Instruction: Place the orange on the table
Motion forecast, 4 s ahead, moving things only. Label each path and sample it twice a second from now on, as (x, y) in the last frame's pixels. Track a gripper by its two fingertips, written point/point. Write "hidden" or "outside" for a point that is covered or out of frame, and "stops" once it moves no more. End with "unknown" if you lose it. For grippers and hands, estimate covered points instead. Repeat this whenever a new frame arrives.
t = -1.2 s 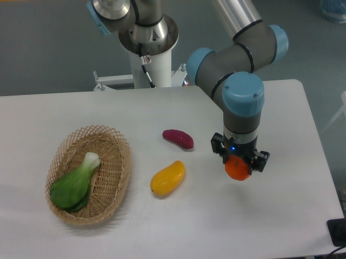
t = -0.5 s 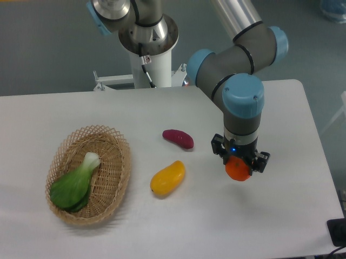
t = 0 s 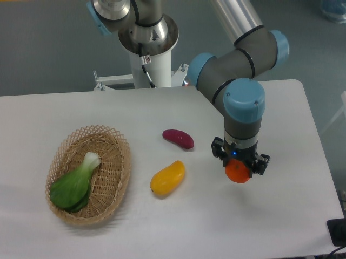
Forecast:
orange fruit: (238, 170) (225, 170) (224, 173) (226, 176) stops
gripper: (250, 174)/(228, 165) (234, 171)/(213, 163) (230, 177)/(209, 170) (234, 177)/(207, 168) (244, 175)/(213, 168) (269, 167)/(237, 158) (279, 162)/(247, 152) (281, 161)/(250, 150) (278, 161)/(247, 149)

